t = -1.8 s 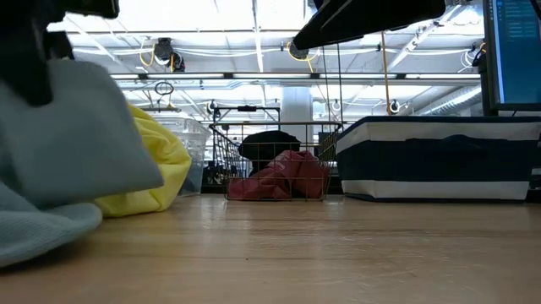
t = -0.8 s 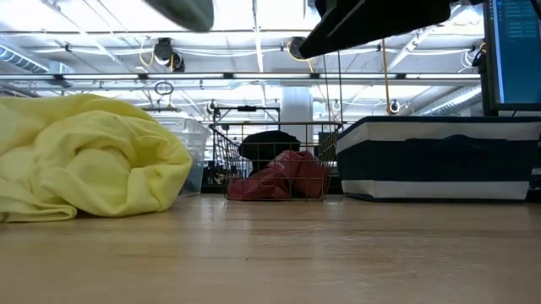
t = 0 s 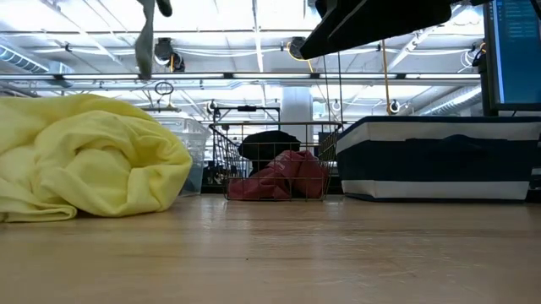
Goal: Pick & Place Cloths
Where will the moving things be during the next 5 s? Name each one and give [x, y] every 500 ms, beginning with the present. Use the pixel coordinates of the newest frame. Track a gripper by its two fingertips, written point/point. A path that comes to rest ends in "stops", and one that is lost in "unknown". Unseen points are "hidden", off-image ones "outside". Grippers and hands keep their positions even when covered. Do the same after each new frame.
gray cloth: [148, 25] [145, 37] [142, 59] [135, 91] hidden hidden hidden hidden hidden hidden hidden
robot's left gripper: outside outside [148, 25]/[148, 25] [140, 66]/[140, 66] [138, 97]/[138, 97] [134, 136]/[134, 136] [131, 144]/[132, 145] [127, 131]/[137, 132] [135, 100]/[151, 93] [137, 74]/[138, 55] [87, 101]/[85, 96]

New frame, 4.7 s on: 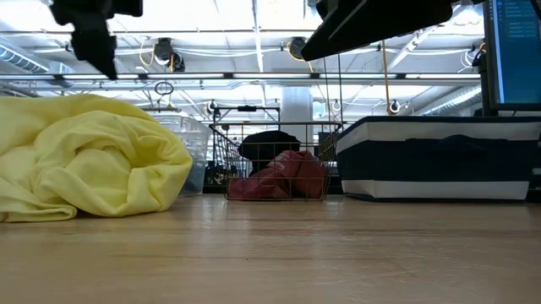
yellow cloth: [88, 158] [91, 164] [95, 170] [98, 176] [122, 142] [147, 108] [171, 74] [191, 68] [212, 62] [235, 61] [258, 61]
robot's left gripper: [117, 79]/[113, 60] [87, 104]/[87, 100] [84, 124]/[83, 119] [85, 196]/[84, 186] [113, 188]/[112, 186] [160, 102]/[158, 98] [189, 29]/[188, 25] [201, 14]/[200, 11] [213, 7]/[213, 3] outside outside
robot's right gripper: [330, 45]/[305, 55] [330, 45]/[305, 55] [331, 48]/[306, 57] [332, 48]/[306, 57] [325, 51]/[302, 59] [312, 31]/[290, 40] outside outside outside outside outside

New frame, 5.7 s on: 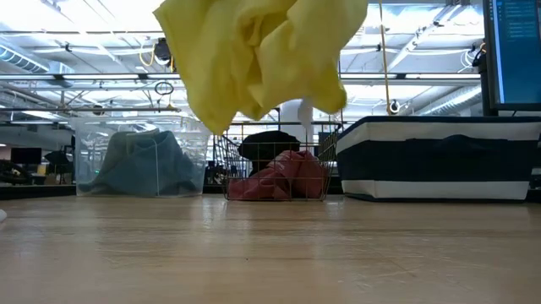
yellow cloth: [260, 49] [264, 74] [311, 27] [385, 30] [392, 42] [420, 68] [418, 91] [409, 112] [410, 127] hidden hidden
robot's left gripper: outside [241, 1]/outside [197, 25]/[198, 17] [186, 36]/[187, 32] [183, 32]/[184, 26] [184, 31]/[184, 23] [186, 29]/[187, 20] [185, 29]/[186, 19] [185, 29]/[184, 18] [184, 29]/[182, 16] [183, 29]/[179, 14]
robot's right gripper: outside outside outside outside outside [403, 8]/[405, 7] [399, 38]/[401, 37] [397, 72]/[398, 71] [402, 127]/[404, 127] [405, 150]/[410, 150] [402, 148]/[413, 149]

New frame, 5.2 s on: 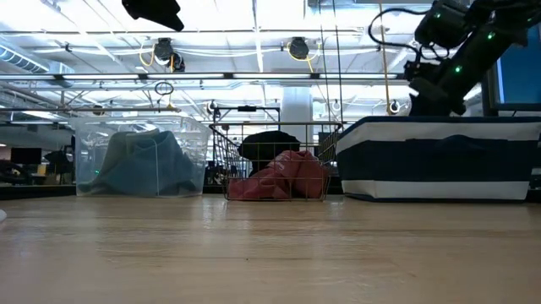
white cloth: [2, 215] [2, 215] [2, 215] [2, 215] [2, 215] [2, 215] [16, 200] [52, 171] [121, 123] [186, 107] [234, 109]
robot's left gripper: [182, 28]/[178, 13] [179, 27]/[170, 8] [117, 6]/outside outside outside outside outside [58, 196]/[58, 196] [199, 42]/[199, 41] outside outside
robot's right gripper: [403, 138]/[412, 139] [402, 109]/[410, 115] [394, 52]/[395, 68] [394, 52]/[395, 68] [394, 52]/[395, 68] [396, 47]/[395, 65] [396, 47]/[395, 65] [396, 47]/[395, 65] [400, 32]/[393, 54] outside outside

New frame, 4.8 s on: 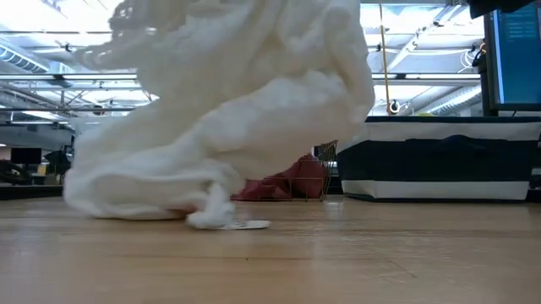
white cloth: [228, 108] [243, 110] [258, 106] [250, 104] [259, 104] [294, 106] [328, 107] [330, 71] [388, 40] [406, 60] [417, 75]

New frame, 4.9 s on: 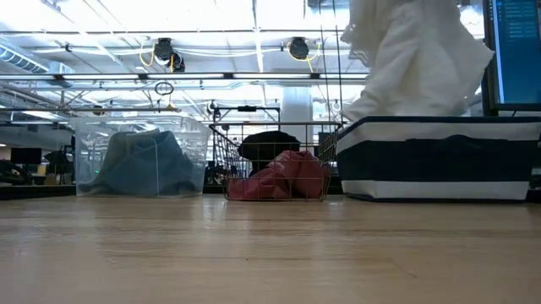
white cloth: [416, 72] [421, 90] [421, 108] [418, 123] [417, 128] [415, 133] stops
robot's right gripper: outside [385, 2]/[385, 1] [388, 69]/[389, 68] [383, 110]/[384, 109] [395, 153]/[396, 153] [389, 158]/[394, 159] [384, 136]/[392, 139] [381, 118]/[388, 126] [386, 80]/[390, 98] [395, 69]/[393, 76] [404, 51]/[404, 51]

